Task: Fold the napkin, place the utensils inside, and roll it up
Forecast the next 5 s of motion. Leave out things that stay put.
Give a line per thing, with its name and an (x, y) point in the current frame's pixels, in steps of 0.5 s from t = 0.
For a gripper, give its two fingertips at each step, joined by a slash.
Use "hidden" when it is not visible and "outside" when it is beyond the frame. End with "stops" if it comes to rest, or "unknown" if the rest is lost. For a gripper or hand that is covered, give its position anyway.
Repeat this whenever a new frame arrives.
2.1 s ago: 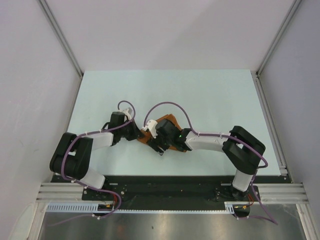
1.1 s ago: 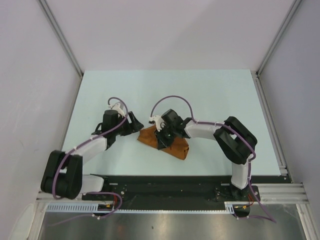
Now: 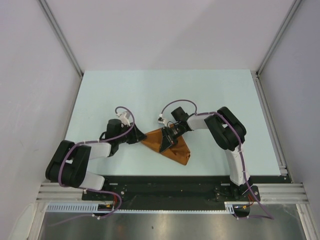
robot's left gripper: (143, 136)/(146, 136) (145, 135)/(145, 135) (145, 136)/(145, 136) (145, 136)/(145, 136) (145, 136)/(145, 136) (137, 129)/(147, 126) (140, 131)/(149, 129) (147, 133)/(151, 133) (151, 133)/(151, 133) stops
robot's right gripper: (160, 152)/(161, 152) (158, 147)/(164, 146) (153, 149)/(161, 139) (156, 150)/(161, 141) (158, 149)/(162, 141) (160, 148)/(162, 146) (160, 147)/(161, 147) (161, 148)/(161, 148) (161, 146)/(166, 144) (158, 141)/(165, 133) (159, 149)/(165, 140)

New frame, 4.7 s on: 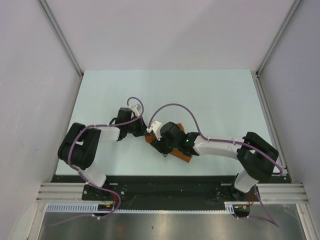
orange-brown cloth napkin: (172, 142) (172, 142) (171, 142) (168, 151) (167, 153) stops
robot's left gripper: (151, 133)/(151, 133) (151, 133)/(151, 133) (147, 131)/(154, 129) (135, 128)/(146, 125) (139, 140)/(149, 138) (148, 142)/(151, 141) (150, 142)/(150, 142) (150, 142)/(150, 142) (150, 142)/(150, 142) (150, 141)/(150, 141) (141, 134)/(150, 132)
robot's right gripper: (159, 149)/(165, 140) (160, 149)/(165, 140) (162, 146)/(165, 142) (159, 153)/(160, 152) (159, 156)/(159, 155) (160, 154)/(160, 154) (162, 145)/(167, 143) (156, 153)/(162, 144) (158, 154)/(162, 147) (159, 157)/(164, 150) (160, 154)/(161, 153)

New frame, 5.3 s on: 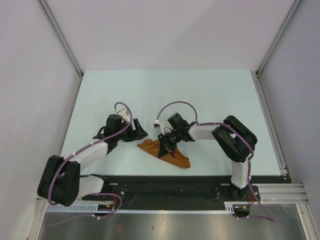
robot's left gripper: (136, 136)/(147, 134) (140, 143)/(150, 140) (147, 144)/(147, 144) (148, 143)/(148, 143) (148, 143)/(148, 143) (148, 142)/(148, 142) (137, 136)/(146, 132) (136, 140)/(145, 136) (146, 143)/(149, 142) stops
robot's right gripper: (159, 157)/(159, 156) (159, 157)/(160, 157) (159, 152)/(162, 152) (154, 149)/(159, 141) (155, 157)/(160, 148) (157, 157)/(162, 148) (159, 153)/(161, 151) (158, 156)/(159, 156) (159, 154)/(159, 154) (161, 141)/(166, 140) (156, 155)/(162, 144)

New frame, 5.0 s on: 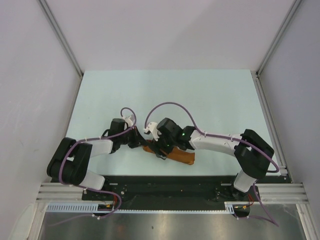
orange-brown cloth napkin: (170, 152) (170, 152) (170, 151) (169, 150) (169, 150) (170, 149) (170, 149) (170, 149) (170, 148) (169, 146) (168, 145)
robot's left gripper: (148, 143)/(148, 143) (148, 142)/(148, 142) (143, 141)/(151, 138) (141, 140)/(149, 137) (148, 139)/(148, 139) (149, 137)/(149, 137) (150, 137)/(150, 137) (150, 136)/(150, 136) (148, 132)/(155, 129) (128, 121)/(138, 115) (124, 121)/(135, 115)
robot's right gripper: (158, 155)/(163, 145) (159, 157)/(164, 147) (162, 152)/(165, 147) (161, 152)/(163, 150) (160, 152)/(163, 150) (162, 141)/(170, 134) (160, 152)/(167, 140) (163, 154)/(168, 142) (163, 150)/(167, 143) (163, 149)/(166, 144) (160, 148)/(163, 145)

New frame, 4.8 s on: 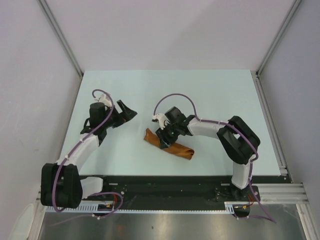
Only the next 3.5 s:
robot's left gripper: (125, 119)/(136, 113) (124, 124)/(135, 118) (140, 134)/(148, 131) (149, 132)/(149, 132) (150, 132)/(150, 132) (151, 132)/(151, 132) (149, 132)/(154, 129) (136, 121)/(144, 117)
robot's right gripper: (161, 148)/(164, 144) (159, 147)/(162, 145) (160, 146)/(162, 145) (159, 145)/(163, 144) (160, 138)/(169, 130) (158, 150)/(164, 138) (160, 145)/(165, 137) (161, 142)/(164, 139)

